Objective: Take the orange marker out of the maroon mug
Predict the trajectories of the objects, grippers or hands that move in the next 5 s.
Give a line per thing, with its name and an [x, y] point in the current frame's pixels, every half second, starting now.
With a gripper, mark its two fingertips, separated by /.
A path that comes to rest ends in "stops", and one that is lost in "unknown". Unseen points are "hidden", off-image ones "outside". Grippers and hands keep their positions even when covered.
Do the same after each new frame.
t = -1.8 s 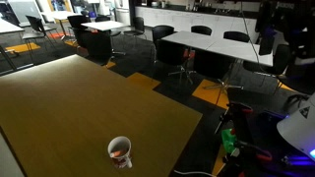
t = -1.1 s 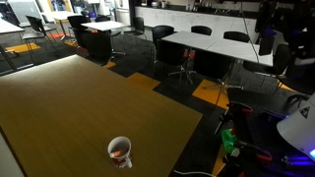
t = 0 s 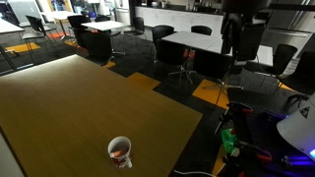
gripper: [225, 54]/[234, 73] [201, 54]/[203, 70] [182, 55]/[184, 68] [173, 58]/[179, 67] [166, 63]/[180, 69] [162, 68]/[183, 71] [158, 69]/[183, 71] [154, 70]/[188, 71] [144, 83]/[177, 86] [130, 95]/[157, 103] [127, 106]/[150, 115]

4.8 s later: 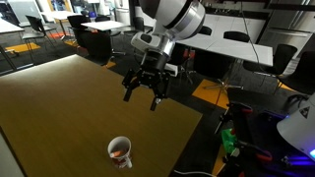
gripper: [127, 102]/[151, 110] [128, 114]/[150, 122] [133, 127]/[157, 132] [132, 128]/[156, 132] [125, 132]/[147, 139] [121, 139]/[142, 146] [116, 141]/[135, 149] [111, 144]/[128, 153] [109, 146]/[122, 154] [109, 149]/[119, 156] [110, 152]/[118, 158]

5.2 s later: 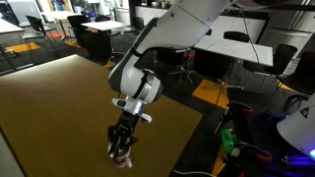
orange marker: [118, 153] [116, 152] [114, 151] [113, 147] [113, 141] [113, 133] [119, 118] [126, 105] [131, 101] [132, 108] [132, 113]
gripper: [111, 154]/[116, 158] [111, 155]/[114, 157] [109, 154]/[112, 156] [104, 148]/[107, 151] [102, 142]/[105, 144] [104, 134]/[107, 136] [110, 117]/[113, 120] [117, 104]/[119, 106] [122, 100]/[124, 102] [123, 108]/[124, 110] [123, 115]/[124, 117]

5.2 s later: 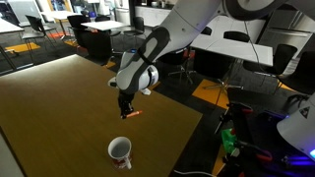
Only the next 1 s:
orange marker: [132, 115] [132, 121] [134, 125]
gripper: [123, 116]/[124, 118] [120, 116]/[123, 122] [113, 111]/[121, 122]

